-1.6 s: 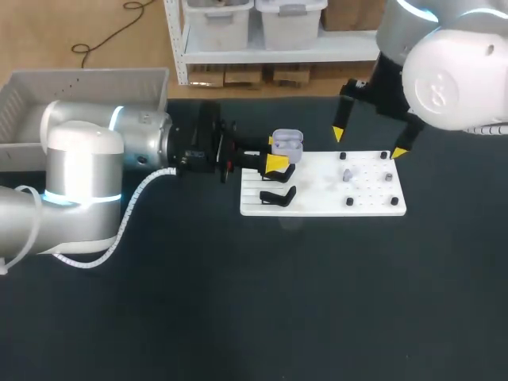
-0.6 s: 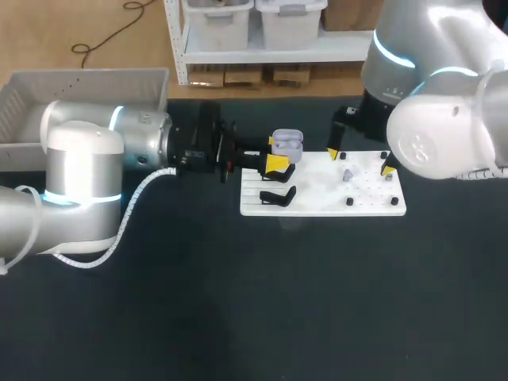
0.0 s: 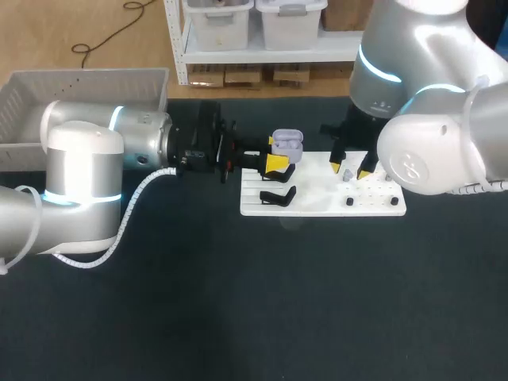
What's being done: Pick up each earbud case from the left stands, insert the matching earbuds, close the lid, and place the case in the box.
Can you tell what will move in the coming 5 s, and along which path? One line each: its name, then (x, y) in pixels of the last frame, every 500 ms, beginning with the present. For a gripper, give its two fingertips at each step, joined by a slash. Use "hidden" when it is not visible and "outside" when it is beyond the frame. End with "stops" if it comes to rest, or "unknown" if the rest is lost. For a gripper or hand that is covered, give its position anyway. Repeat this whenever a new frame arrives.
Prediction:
lavender earbud: (348, 175) (348, 175) (348, 175) (348, 175) (348, 175) (350, 168) (353, 157) (357, 146) (347, 126) (322, 114) (297, 119)
robot's right gripper: (340, 171)/(359, 176) (341, 172)/(359, 177) (342, 174)/(360, 180) (344, 172)/(359, 177) (343, 173)/(357, 178) (344, 175)/(355, 179) (345, 176)/(353, 179) (351, 156)/(360, 159) (356, 121)/(365, 122) (316, 117)/(325, 117) (291, 122)/(300, 122)

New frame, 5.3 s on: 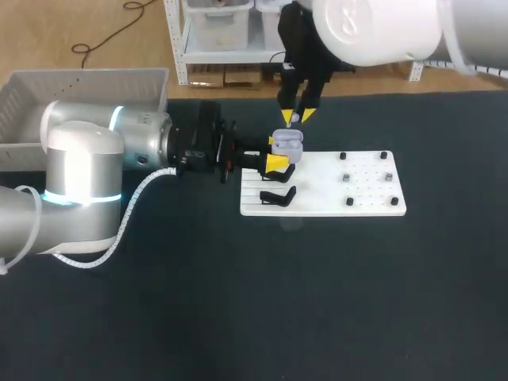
lavender earbud: (294, 119) (289, 126) (287, 133) (286, 136) (285, 138) (283, 140) (282, 143) (282, 144) (282, 144) (282, 144) hidden
robot's right gripper: (290, 121)/(299, 120) (286, 127)/(295, 126) (282, 134)/(291, 133) (281, 137)/(290, 136) (281, 140)/(290, 139) (278, 141)/(287, 140) (268, 140)/(292, 137) (279, 110)/(330, 113) (297, 122)/(346, 136) (292, 139)/(342, 149) (289, 112)/(341, 123)

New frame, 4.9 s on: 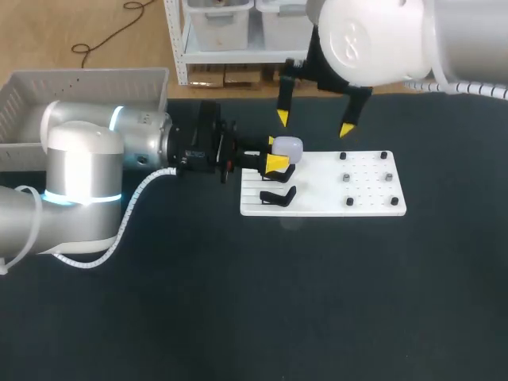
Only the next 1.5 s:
lavender earbud case: (287, 150) (268, 127) (177, 88) (105, 56)
robot's left gripper: (288, 151)/(287, 160) (266, 127)/(267, 134) (171, 67)/(175, 75) (91, 67)/(99, 72)
robot's right gripper: (289, 122)/(340, 133) (293, 100)/(348, 110) (302, 110)/(356, 122) (302, 110)/(356, 122)

